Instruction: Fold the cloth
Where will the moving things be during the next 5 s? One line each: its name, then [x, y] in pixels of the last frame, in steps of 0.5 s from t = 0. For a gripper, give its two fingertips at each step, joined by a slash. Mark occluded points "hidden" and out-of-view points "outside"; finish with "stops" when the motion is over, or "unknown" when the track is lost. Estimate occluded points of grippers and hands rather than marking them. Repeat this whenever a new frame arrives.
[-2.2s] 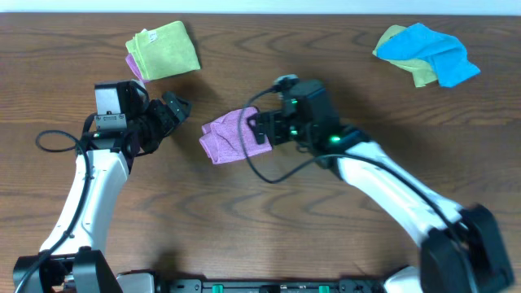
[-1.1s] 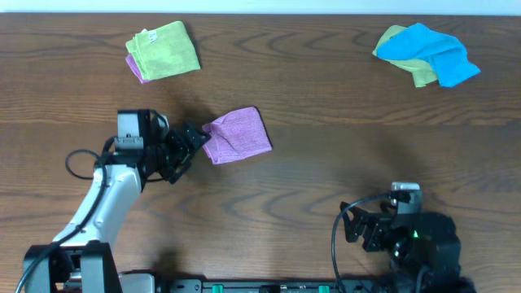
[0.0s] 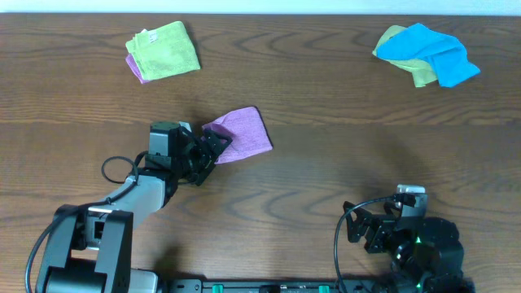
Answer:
folded purple cloth: [235, 135] [237, 136] [234, 103] [222, 51] [189, 19] [174, 13] [172, 22] [170, 29] [168, 34] [165, 37] [163, 37]
robot's left gripper: [215, 163]/[231, 140] [227, 154]/[235, 143] [239, 123]/[239, 123] [206, 33]/[206, 32] [179, 19]/[179, 18] [163, 11]/[163, 11] [165, 20]/[166, 20] [162, 42]/[162, 41] [157, 50]/[158, 49] [145, 57]/[152, 49] [138, 62]/[150, 45]

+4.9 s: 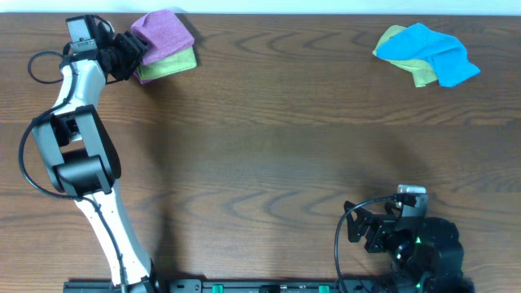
robot's left gripper: [138, 61]/[150, 45] [128, 51]/[140, 32] [122, 31]/[131, 18] [159, 13]/[159, 13] [150, 26]/[150, 26] [145, 45]/[145, 45] [138, 39]/[139, 39] [133, 30]/[133, 30] [129, 50]/[163, 37] [144, 52]/[178, 40] [160, 69]/[195, 59]

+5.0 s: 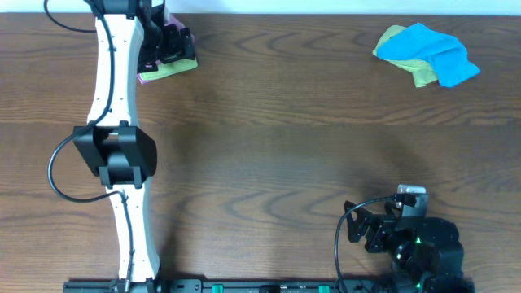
robot's left gripper: [160, 69]/[195, 59] [160, 47]/[199, 43] [159, 65]/[199, 62] [149, 106]/[191, 105] [139, 171]/[180, 170] [133, 195]/[173, 192] [136, 210]/[176, 209] stops
robot's right gripper: [347, 204]/[384, 204] [347, 204]/[384, 204] [347, 204]/[384, 204] [347, 204]/[384, 204] [347, 204]/[384, 204] [347, 204]/[384, 204] [347, 204]/[384, 204] [347, 204]/[384, 204] [347, 204]/[384, 204] [347, 204]/[384, 204] [356, 204]/[397, 203]

